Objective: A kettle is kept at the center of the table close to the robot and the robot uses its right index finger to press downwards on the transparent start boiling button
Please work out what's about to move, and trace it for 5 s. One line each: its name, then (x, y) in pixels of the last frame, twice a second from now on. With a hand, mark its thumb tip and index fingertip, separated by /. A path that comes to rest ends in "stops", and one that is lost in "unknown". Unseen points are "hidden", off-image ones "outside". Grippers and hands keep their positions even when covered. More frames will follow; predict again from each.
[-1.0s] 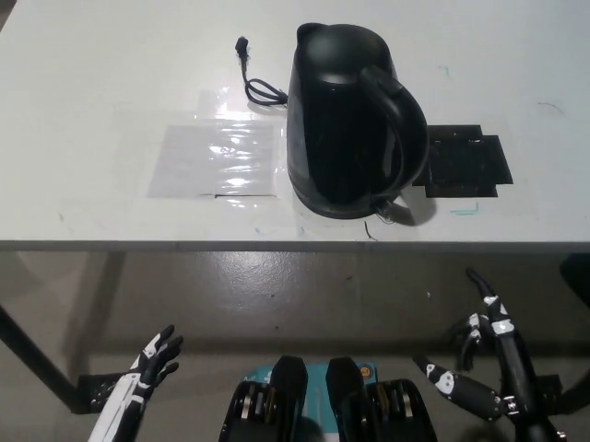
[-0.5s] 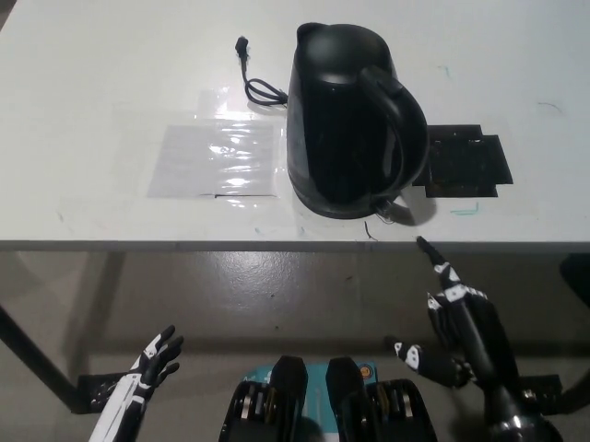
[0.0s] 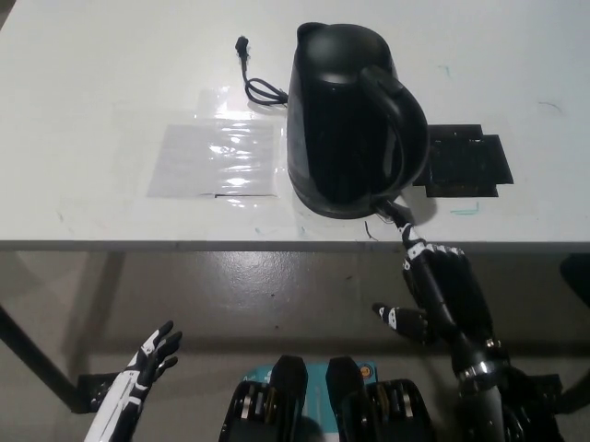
right robot hand: (375, 307)/(384, 204) (384, 308)/(385, 205) (391, 308)/(389, 207) (388, 310)/(387, 210) (386, 304)/(385, 207) (387, 301)/(386, 206) (388, 298)/(388, 206) (387, 294)/(389, 206) (390, 296)/(400, 200) (408, 317)/(434, 201) (428, 359)/(470, 238)

